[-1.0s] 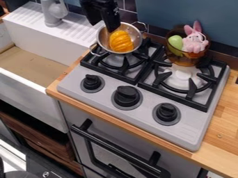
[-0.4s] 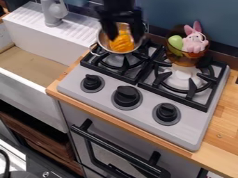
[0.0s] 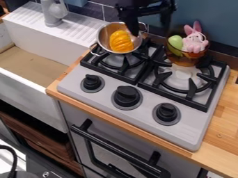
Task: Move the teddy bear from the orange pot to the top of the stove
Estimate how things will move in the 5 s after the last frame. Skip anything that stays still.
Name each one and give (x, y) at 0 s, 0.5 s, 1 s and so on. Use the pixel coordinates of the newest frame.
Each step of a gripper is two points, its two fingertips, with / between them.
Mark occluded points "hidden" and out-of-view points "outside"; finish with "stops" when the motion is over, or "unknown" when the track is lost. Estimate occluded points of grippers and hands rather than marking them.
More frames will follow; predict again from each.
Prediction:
pink plush bunny: (194, 40) (194, 40) (194, 40) (194, 40) (195, 40) (195, 41) (194, 40) (190, 38) (183, 31) (176, 24) (161, 28)
black robot gripper: (136, 36)/(166, 31) (170, 36)/(206, 32) (181, 44)/(217, 41) (185, 53)/(220, 53) (191, 56)/(215, 56) (197, 56)/(208, 56) (193, 53)/(200, 53) (186, 47)/(193, 47) (176, 35)/(183, 34) (166, 23)/(173, 22) (146, 24)/(152, 23)

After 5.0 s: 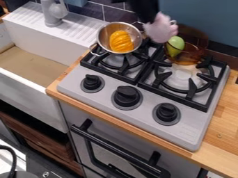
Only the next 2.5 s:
pink plush bunny: (161, 28) (140, 45) (133, 61) (130, 68) (129, 68) (127, 69)
black robot gripper: (146, 24)/(152, 23) (120, 41)/(125, 42) (110, 62)/(114, 63) (104, 71)/(108, 74) (97, 64)/(105, 68) (91, 50)/(108, 60)

